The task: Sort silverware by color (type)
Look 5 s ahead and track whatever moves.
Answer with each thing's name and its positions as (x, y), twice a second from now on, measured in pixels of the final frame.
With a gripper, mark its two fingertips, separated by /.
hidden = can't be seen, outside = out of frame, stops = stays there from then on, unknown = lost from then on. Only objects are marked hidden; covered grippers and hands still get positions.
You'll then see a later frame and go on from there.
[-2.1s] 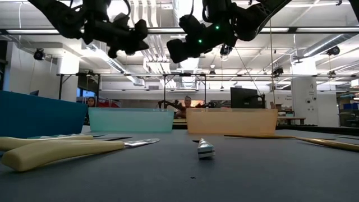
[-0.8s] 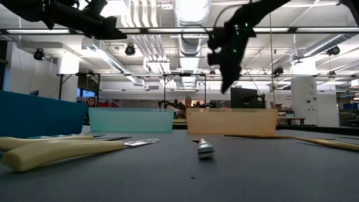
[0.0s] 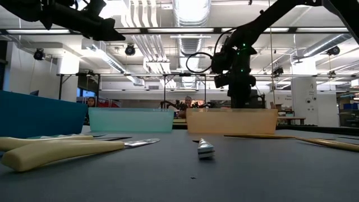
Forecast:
silver utensil: hidden hidden hidden hidden hidden hidden hidden (162, 81) (155, 90) (144, 102) (141, 105)
robot's left gripper: (124, 38)/(124, 38) (124, 38)/(124, 38) (124, 39)/(124, 39) (124, 39)/(124, 39) (124, 39)/(124, 39) (124, 39)/(124, 39) (124, 39)/(124, 39) (120, 28)/(120, 28) (114, 21)/(114, 21) (114, 24)/(114, 24) (115, 29)/(115, 29)
robot's right gripper: (239, 112)/(237, 113) (240, 122)/(239, 122) (238, 128)/(238, 127) (239, 133)/(238, 132) (238, 130)/(237, 130) (235, 116)/(234, 116) (207, 100)/(207, 100) (169, 77)/(169, 77) (152, 84)/(152, 83) (146, 105)/(146, 105) (146, 109)/(146, 109)

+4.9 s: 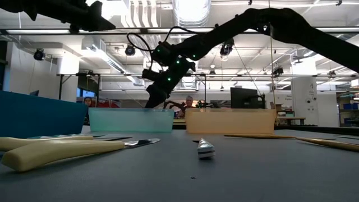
robot's left gripper: (114, 28)/(114, 27) (117, 35)/(117, 35) (117, 36)/(117, 36) (117, 36)/(117, 36) (117, 42)/(117, 42) (136, 60)/(136, 60) (142, 87)/(142, 87) (143, 108)/(143, 108) (141, 122)/(141, 122) (141, 127)/(141, 127) (139, 125)/(139, 125)
robot's right gripper: (146, 108)/(147, 108) (150, 112)/(151, 112) (151, 113)/(151, 113) (151, 112)/(151, 111) (160, 88)/(160, 88) (180, 52)/(180, 52) (187, 47)/(187, 47) (193, 42)/(193, 42) stops

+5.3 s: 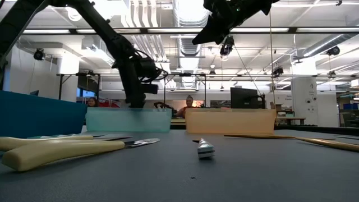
robot's left gripper: (141, 121)/(141, 121) (137, 121)/(137, 121) (137, 122)/(138, 123) (138, 127)/(139, 128) (138, 128)/(139, 128) (138, 126)/(138, 126) (132, 120)/(132, 120) (132, 120)/(132, 120) (131, 120)/(131, 120) (138, 78)/(139, 77) (127, 66)/(127, 65)
robot's right gripper: (193, 43)/(193, 43) (193, 45)/(193, 45) (194, 48)/(194, 48) stops

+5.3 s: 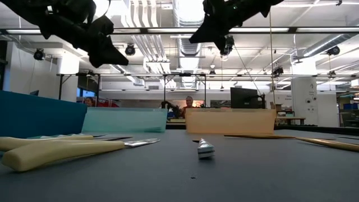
gold knife: (276, 137) (276, 137) (276, 137) (276, 137) (278, 136) (280, 133) (274, 127) (260, 112) (209, 66) (188, 49) (197, 72)
robot's left gripper: (127, 63)/(127, 62) (133, 63)/(133, 62) (139, 63)/(139, 63) (140, 61)/(140, 60) (140, 60)/(140, 59) (140, 60)/(141, 59) (140, 60)/(141, 59) (145, 45)/(145, 44) (146, 39)/(146, 38) (146, 38)/(146, 38) (145, 41)/(145, 41)
robot's right gripper: (190, 41)/(190, 41) (208, 47)/(208, 47) (253, 62)/(253, 62) (257, 77)/(254, 80) (257, 115)/(254, 115) (264, 144)/(260, 141) (261, 143)/(261, 143) (238, 110)/(238, 110) (190, 52)/(190, 52) (173, 35)/(173, 35) (184, 64)/(184, 64)

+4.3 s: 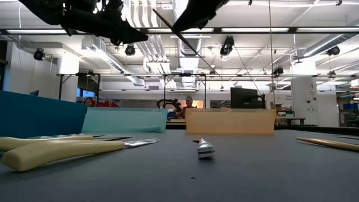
gold knife: (186, 42) (191, 59) (206, 90) (220, 103) (225, 105) hidden hidden hidden hidden hidden hidden
robot's right gripper: (174, 32)/(174, 32) (180, 50)/(180, 50) (193, 84)/(193, 84) (211, 101)/(211, 101) (214, 104)/(214, 104) (215, 111)/(215, 111) (212, 112)/(212, 112) stops

